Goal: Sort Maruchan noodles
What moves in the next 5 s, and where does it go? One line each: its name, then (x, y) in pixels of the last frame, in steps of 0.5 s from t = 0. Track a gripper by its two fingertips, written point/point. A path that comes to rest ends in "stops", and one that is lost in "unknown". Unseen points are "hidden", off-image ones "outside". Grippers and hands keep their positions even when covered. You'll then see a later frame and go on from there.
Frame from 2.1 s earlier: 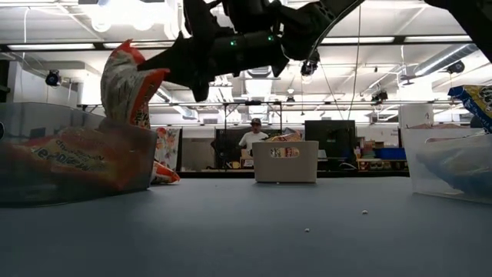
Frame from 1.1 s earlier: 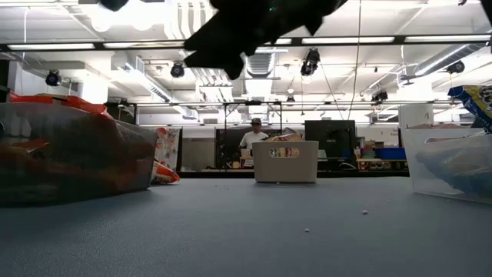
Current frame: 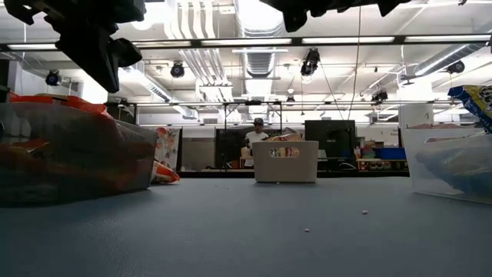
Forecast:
orange Maruchan noodle packet: (69, 122) (69, 122) (77, 152) (78, 156) stops
robot's left gripper: (114, 91)/(114, 91) (105, 104)/(105, 104) (89, 130)/(89, 130) (138, 76)/(138, 76) (151, 102)/(151, 102) (148, 118)/(148, 118) (148, 122)/(148, 122) (146, 131)/(146, 130) (138, 148)/(147, 147) (136, 165)/(143, 166) (143, 166)/(145, 167)
robot's right gripper: outside (257, 16)/(257, 16) (256, 20)/(256, 20) (266, 36)/(266, 36) (277, 50)/(277, 50) (281, 54)/(281, 54) (299, 9)/(299, 9) outside (306, 1)/(305, 1) stops

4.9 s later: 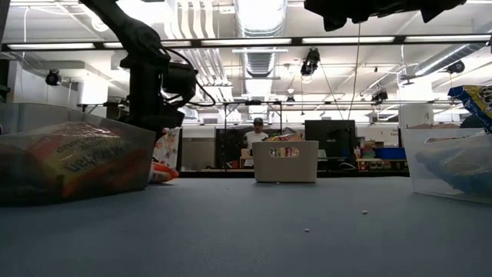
orange Maruchan noodle packet: (147, 171) (161, 171) (161, 171) (163, 172) (184, 173) (184, 173) (184, 173) (184, 173) (183, 174) (185, 170) (188, 166)
robot's left gripper: (141, 166)/(144, 167) (168, 154)/(168, 154) (165, 138)/(165, 138) (174, 169)/(174, 169) (189, 139)/(189, 138) (191, 145)/(188, 141) (189, 154)/(183, 153) (190, 160)/(186, 159) (184, 171)/(182, 170) (185, 170)/(184, 170) (190, 166)/(190, 166)

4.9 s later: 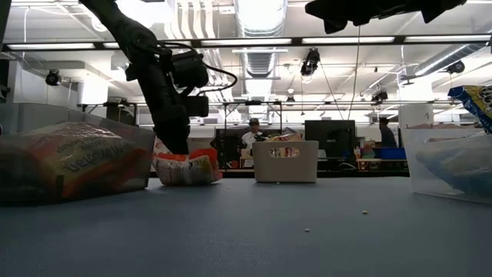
orange Maruchan noodle packet: (187, 167) (198, 130) (179, 56) (81, 85) (83, 109) (78, 114) (73, 120) (69, 125) stops
robot's left gripper: (187, 168)/(187, 168) (205, 133)/(205, 133) (205, 58)/(204, 58) (104, 81)/(103, 81) (100, 88)/(90, 83) (84, 110)/(82, 110) (89, 114)/(88, 114) (142, 55)/(142, 55) (141, 8)/(141, 8) (117, 16)/(117, 16) (118, 32)/(118, 32)
robot's right gripper: (307, 8)/(307, 8) (307, 8)/(307, 8) (307, 8)/(307, 8) (307, 8)/(307, 8) (307, 8)/(307, 8) (307, 8)/(307, 8) (307, 8)/(307, 8) (308, 9)/(308, 9) (349, 37)/(349, 37) (396, 20)/(396, 20) (410, 35)/(410, 35)

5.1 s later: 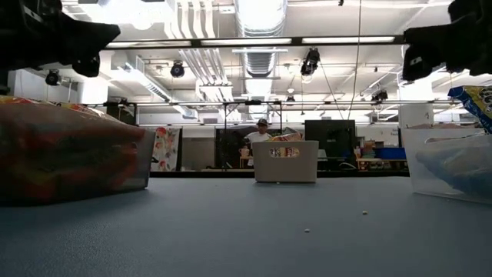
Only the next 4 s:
robot's left gripper: (118, 30)/(118, 30) (119, 32)/(119, 32) (120, 34)/(120, 34) (122, 38)/(122, 38) stops
robot's right gripper: (404, 45)/(404, 45) (402, 58)/(402, 58) stops

